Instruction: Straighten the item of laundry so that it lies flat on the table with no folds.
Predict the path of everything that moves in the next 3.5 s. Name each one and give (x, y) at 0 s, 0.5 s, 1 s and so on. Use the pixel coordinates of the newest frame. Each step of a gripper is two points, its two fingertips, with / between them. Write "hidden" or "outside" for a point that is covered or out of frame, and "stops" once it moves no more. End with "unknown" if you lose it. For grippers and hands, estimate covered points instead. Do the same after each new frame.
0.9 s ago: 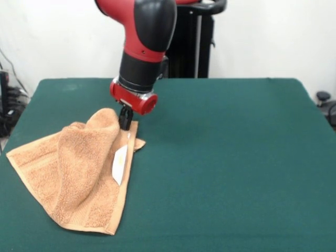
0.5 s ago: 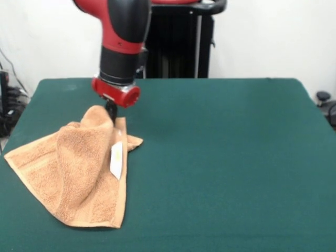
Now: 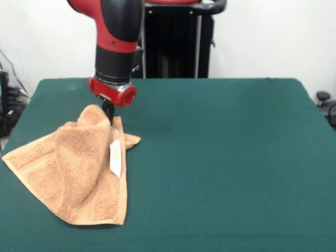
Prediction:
orange towel: (75, 167) (76, 169) (79, 171) (81, 174) (85, 177) (91, 178) (95, 178) (96, 178)
gripper: (107, 124)/(107, 124) (116, 125)/(116, 125) (135, 129)/(135, 129) (145, 133)/(145, 133) (155, 137)/(155, 137) (173, 142)/(173, 142) (179, 145)/(179, 145) (183, 148)/(183, 148)

